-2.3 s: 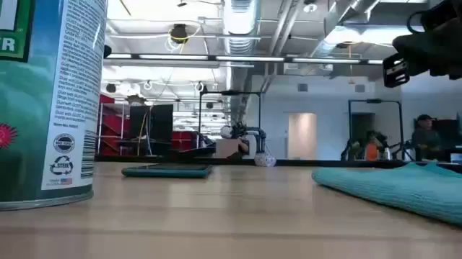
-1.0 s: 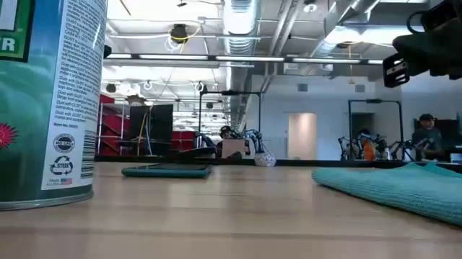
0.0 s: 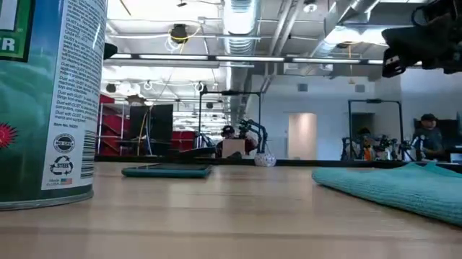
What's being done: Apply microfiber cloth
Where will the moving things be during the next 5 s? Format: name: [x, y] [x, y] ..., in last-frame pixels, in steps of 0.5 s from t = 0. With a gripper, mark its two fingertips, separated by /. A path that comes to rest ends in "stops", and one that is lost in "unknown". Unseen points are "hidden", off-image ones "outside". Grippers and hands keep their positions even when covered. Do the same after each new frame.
left gripper: [117, 49]/[112, 47] [120, 58]/[117, 56] [123, 65]/[121, 63] stops
right gripper: [382, 32]/[387, 41] [369, 32]/[372, 37] [344, 36]/[346, 39] [271, 58]/[273, 61] [218, 73]/[220, 75] [204, 80]/[206, 82] [196, 101]/[198, 104] [198, 114]/[201, 116] [196, 131]/[198, 133] [188, 138]/[190, 139] [184, 139]/[187, 141]

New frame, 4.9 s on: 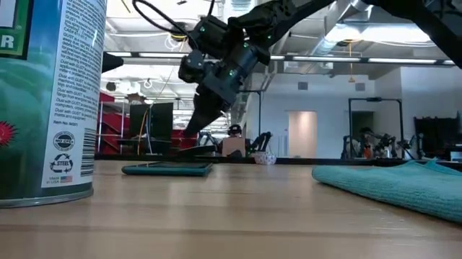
tablet in teal case: [170, 170] [169, 169] [186, 170] [202, 170] [230, 170] [248, 170] stops
left gripper: [123, 62]/[121, 60] [123, 64]/[121, 63] [123, 65]/[121, 63] [123, 65]/[121, 64] [123, 65]/[121, 64] [125, 73]/[123, 72] [130, 95]/[128, 94] [144, 113]/[143, 112] [167, 131]/[167, 128] [169, 142]/[177, 128] [169, 143]/[179, 126]
right gripper: [184, 134]/[186, 136] [186, 161]/[188, 162] [201, 164]/[204, 164] [214, 165]/[216, 165] [242, 161]/[245, 162] [259, 156]/[262, 157] [261, 139]/[264, 140] [291, 124]/[294, 125] [334, 139]/[338, 139] [316, 133]/[342, 141] [311, 137]/[331, 148]

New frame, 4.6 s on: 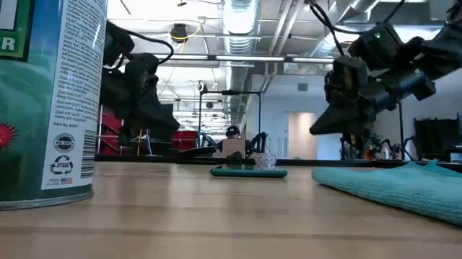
tablet in teal case: [248, 170] [248, 170] [248, 170] [248, 170] [248, 170] [248, 170] [248, 170] [248, 170] [249, 170] [250, 170] [282, 171]
left gripper: [168, 142]/[179, 127] [169, 143]/[179, 126] [170, 143]/[178, 128] [189, 147]/[191, 142] [215, 152]/[217, 150] [215, 154]/[218, 152] [208, 163]/[210, 161] [202, 169]/[205, 167] [207, 169]/[210, 168] [215, 169]/[218, 167] [246, 167]/[249, 165]
right gripper: [310, 131]/[341, 140] [311, 138]/[329, 150] [307, 145]/[314, 159] [290, 149]/[299, 160] [286, 143]/[294, 158] [285, 135]/[293, 154] [286, 136]/[294, 155] [286, 138]/[295, 157] stops

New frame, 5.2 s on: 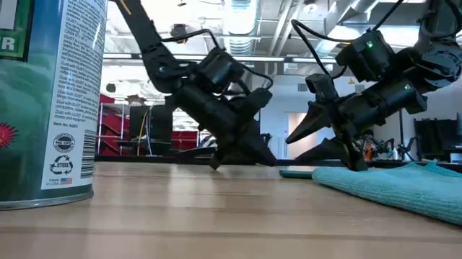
tablet in teal case: [313, 171] [318, 172] [345, 172] [345, 172] [318, 170] [310, 170] stops
left gripper: [272, 165]/[276, 163] [265, 173]/[268, 170] [264, 173]/[267, 170] [263, 172]/[266, 170] [262, 172]/[265, 170] [261, 171]/[264, 169] [261, 171]/[264, 169] [261, 171]/[264, 169] [261, 170]/[264, 168] [261, 169]/[265, 166] [266, 169]/[269, 166]
right gripper: [286, 142]/[295, 160] [303, 155]/[312, 166] [319, 129]/[323, 132] [367, 162]/[370, 163] [347, 170]/[353, 170] [334, 169]/[339, 169] [346, 172]/[340, 156] [349, 170]/[335, 165] [340, 164]/[336, 165] [330, 158]/[337, 166] [325, 154]/[337, 166]

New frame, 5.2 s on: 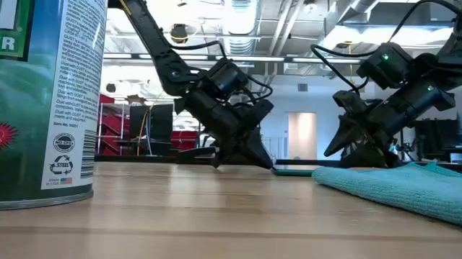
tablet in teal case: [310, 170] [311, 170] [300, 170] [301, 170] [303, 170] [304, 170] [304, 170] [305, 170] [312, 169] [320, 165] [315, 161]
left gripper: [270, 169]/[273, 167] [289, 167]/[293, 165] [265, 140]/[269, 137] [264, 152]/[269, 149] [264, 164]/[269, 161] [264, 171]/[269, 168] [265, 171]/[270, 168] [266, 171]/[271, 168] [271, 172]/[276, 169] stops
right gripper: [325, 155]/[337, 166] [326, 155]/[337, 167] [327, 157]/[338, 168] [326, 156]/[338, 168] [324, 155]/[337, 168] [324, 155]/[338, 168] [324, 157]/[339, 169] [324, 159]/[339, 169] [323, 160]/[341, 168] [319, 160]/[336, 165] [311, 156]/[318, 162]

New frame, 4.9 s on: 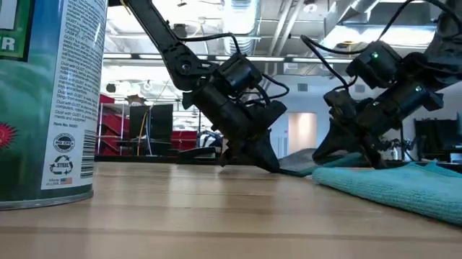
tablet in teal case: [318, 163] [305, 156] [293, 149] [290, 140] [285, 127] [280, 98] [299, 78] [283, 70] [270, 64] stops
left gripper: [275, 172]/[279, 169] [274, 172]/[278, 169] [274, 172]/[277, 168] [276, 132]/[279, 129] [276, 93]/[279, 90] [264, 64]/[266, 60] [231, 55]/[233, 50] [236, 62]/[237, 58] [241, 67]/[242, 63] stops
right gripper: [313, 158]/[320, 164] [302, 149]/[310, 155] [290, 140]/[300, 145] [287, 133]/[295, 137] [282, 120]/[289, 124] [280, 92]/[287, 95] [298, 79]/[304, 81] [282, 72]/[289, 74] [269, 67]/[276, 69] [268, 69]/[274, 70] [268, 70]/[274, 71]

